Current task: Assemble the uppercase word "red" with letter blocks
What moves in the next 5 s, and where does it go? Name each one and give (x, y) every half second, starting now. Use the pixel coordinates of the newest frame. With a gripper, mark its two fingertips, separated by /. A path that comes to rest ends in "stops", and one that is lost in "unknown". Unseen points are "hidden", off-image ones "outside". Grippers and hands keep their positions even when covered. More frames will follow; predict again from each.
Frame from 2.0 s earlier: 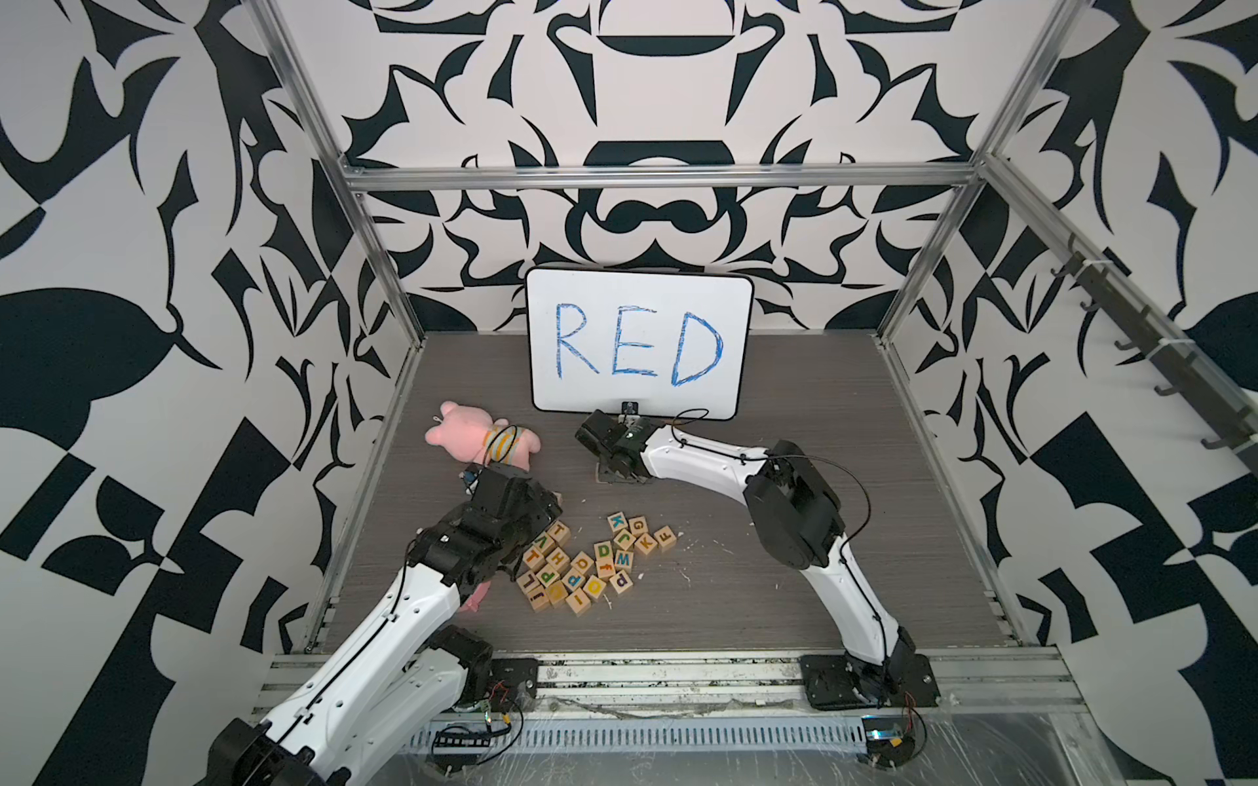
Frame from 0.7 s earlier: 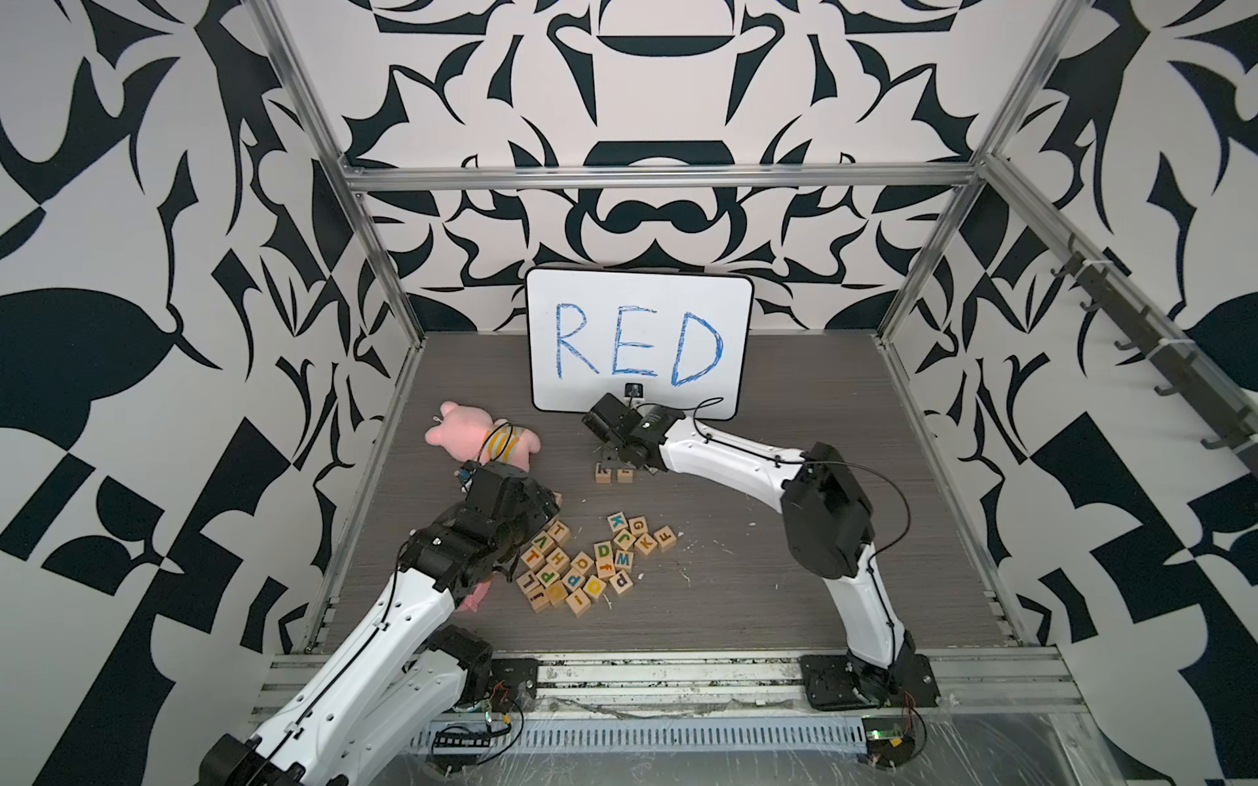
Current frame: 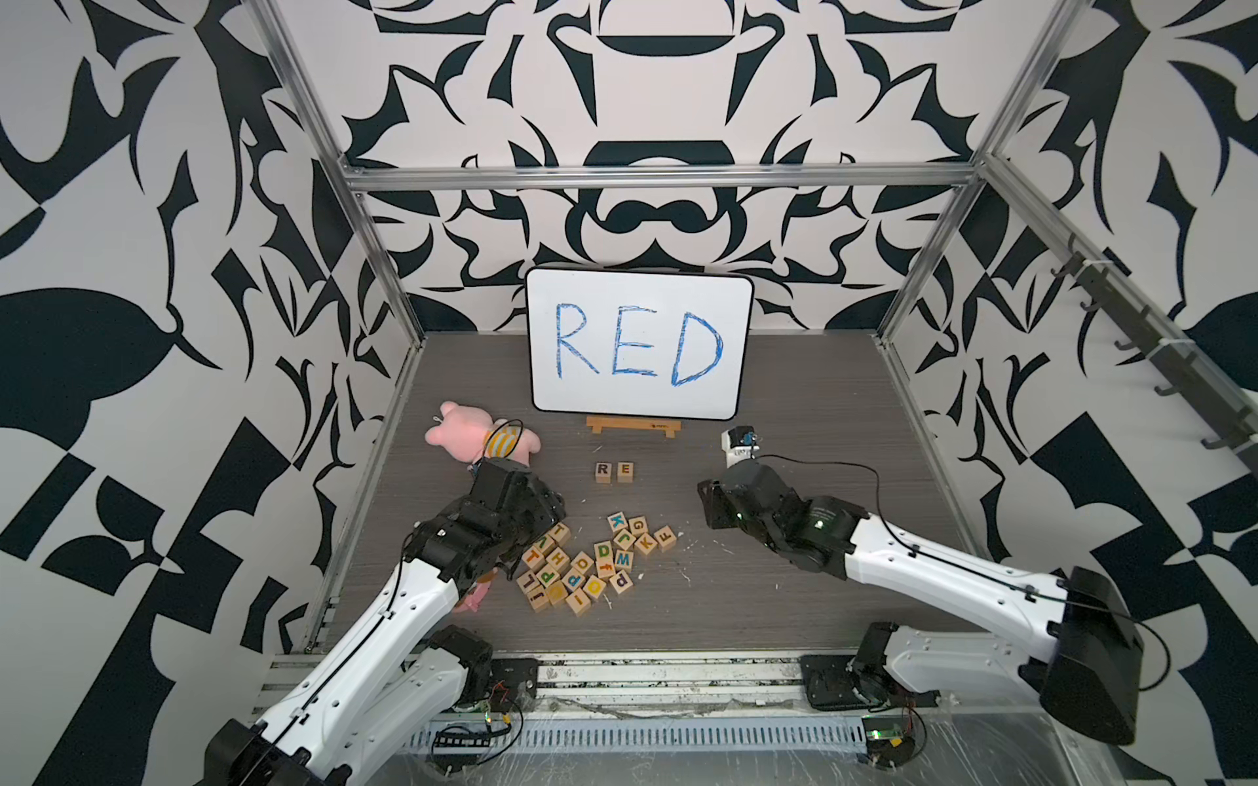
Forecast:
left gripper: (562, 509)/(537, 525) (566, 517)/(539, 534) (559, 520)/(532, 538) (557, 521)/(528, 538) (548, 523)/(519, 539) (539, 526)/(510, 542) (532, 533)/(502, 549) stops
right gripper: (708, 517)/(715, 493) (712, 523)/(719, 499) (707, 524)/(715, 501) (695, 531)/(706, 509) (646, 546)/(664, 533) (598, 560)/(624, 556) (592, 557)/(619, 556) stops

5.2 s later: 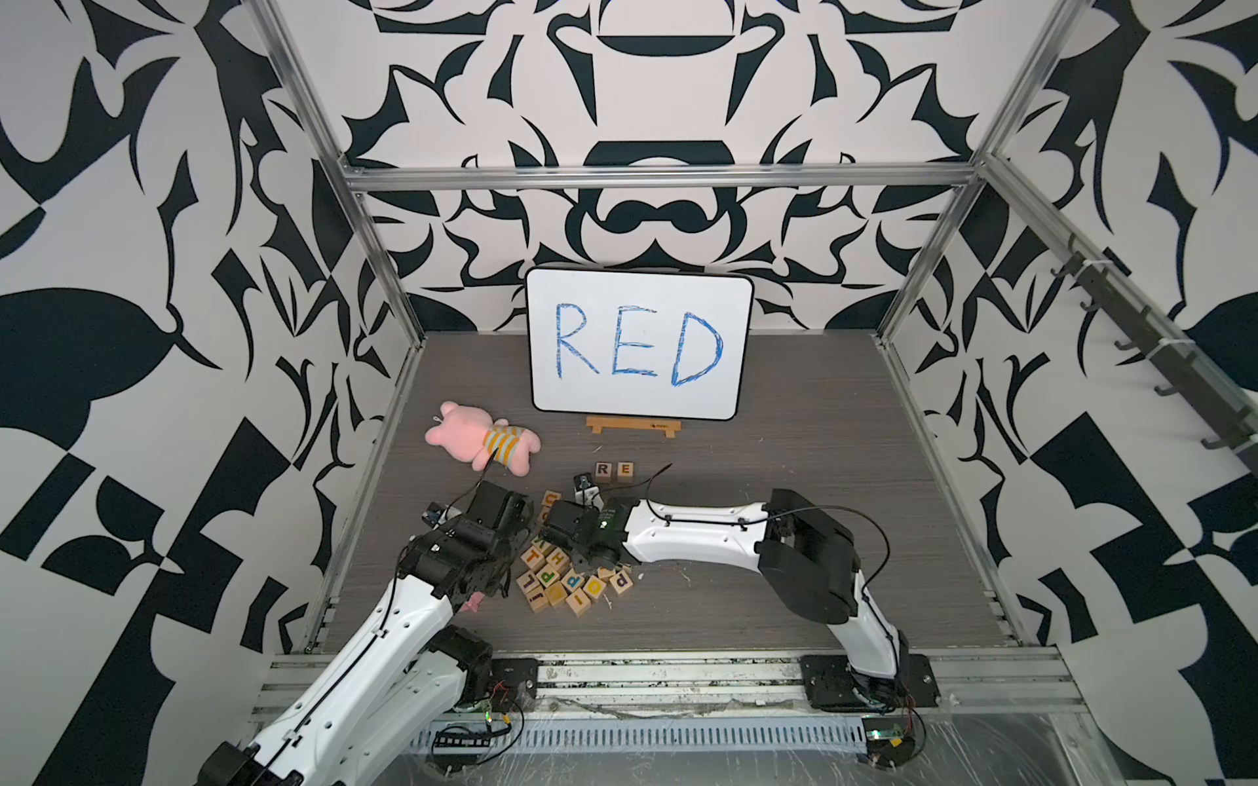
left gripper: (527, 536)/(497, 552) (527, 536)/(497, 552) (548, 514)/(522, 530) (584, 492)/(560, 506) (629, 476)/(605, 488) (612, 485)/(589, 492) (581, 496)/(556, 477) (565, 506)/(539, 488) stops
right gripper: (592, 550)/(613, 550) (592, 550)/(613, 550) (603, 539)/(623, 539) (636, 527)/(656, 527) (691, 514)/(711, 514) (693, 508)/(713, 508) (667, 487)/(687, 487) (645, 475)/(666, 475) stops

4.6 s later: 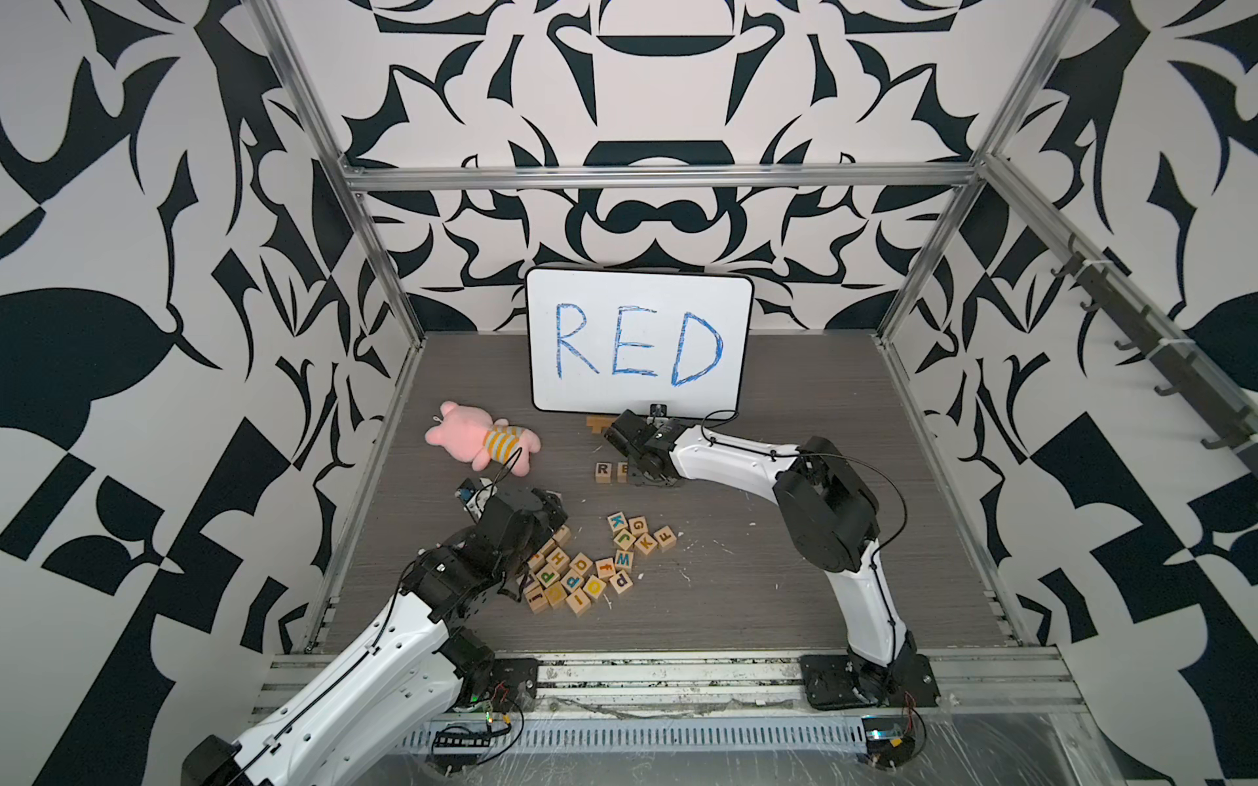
left gripper: (564, 509)/(539, 491) (564, 509)/(539, 491) (606, 494)/(589, 474) (639, 484)/(629, 463) (655, 482)/(647, 462) (652, 471)/(638, 455) (629, 441)/(602, 437) (607, 411)/(566, 419) (516, 410)/(455, 431) (487, 444)/(413, 465) (493, 452)/(424, 467)
right gripper: (641, 472)/(666, 472) (641, 472)/(666, 472) (690, 459)/(714, 461) (738, 457)/(763, 463) (767, 468)/(797, 479) (769, 471)/(806, 479) (766, 469)/(815, 473) (763, 468)/(824, 468) (770, 462)/(834, 452) (785, 457)/(850, 454) (792, 453)/(859, 456)

